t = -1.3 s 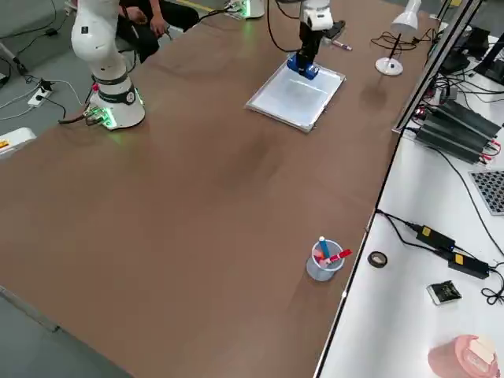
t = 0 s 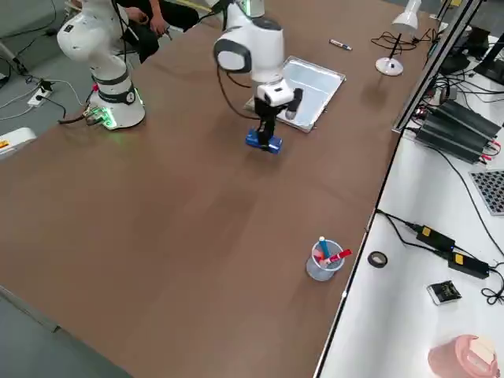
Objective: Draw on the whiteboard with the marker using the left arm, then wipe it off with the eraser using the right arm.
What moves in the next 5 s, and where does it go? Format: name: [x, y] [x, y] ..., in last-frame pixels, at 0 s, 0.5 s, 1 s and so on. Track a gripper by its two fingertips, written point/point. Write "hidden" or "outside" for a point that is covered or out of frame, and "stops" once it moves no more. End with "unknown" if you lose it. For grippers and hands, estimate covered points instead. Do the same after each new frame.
blue eraser: [264, 142] [257, 152] [251, 162] [245, 172] [246, 173] stops
black robot gripper: [263, 149]/[268, 139] [256, 159]/[262, 150] [249, 169]/[256, 160] [243, 180]/[250, 170] [242, 181]/[252, 170] [241, 183]/[254, 170] [241, 182]/[257, 167] [248, 169]/[263, 154] [254, 157]/[269, 141] [261, 137]/[275, 121] [260, 121]/[276, 104]

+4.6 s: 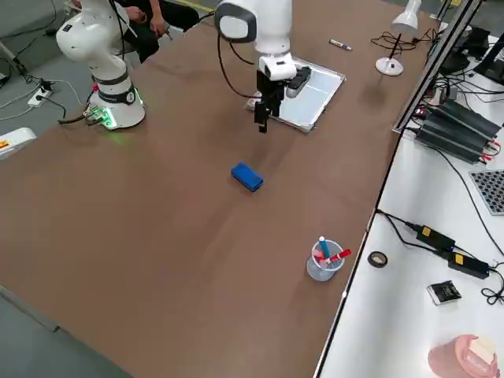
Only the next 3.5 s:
black robot gripper: [263, 132]/[276, 117] [259, 118]/[276, 101] [256, 104]/[276, 86] [255, 90]/[278, 73] [255, 77]/[279, 60] [255, 63]/[281, 47] [255, 60]/[280, 45] [255, 57]/[280, 42]

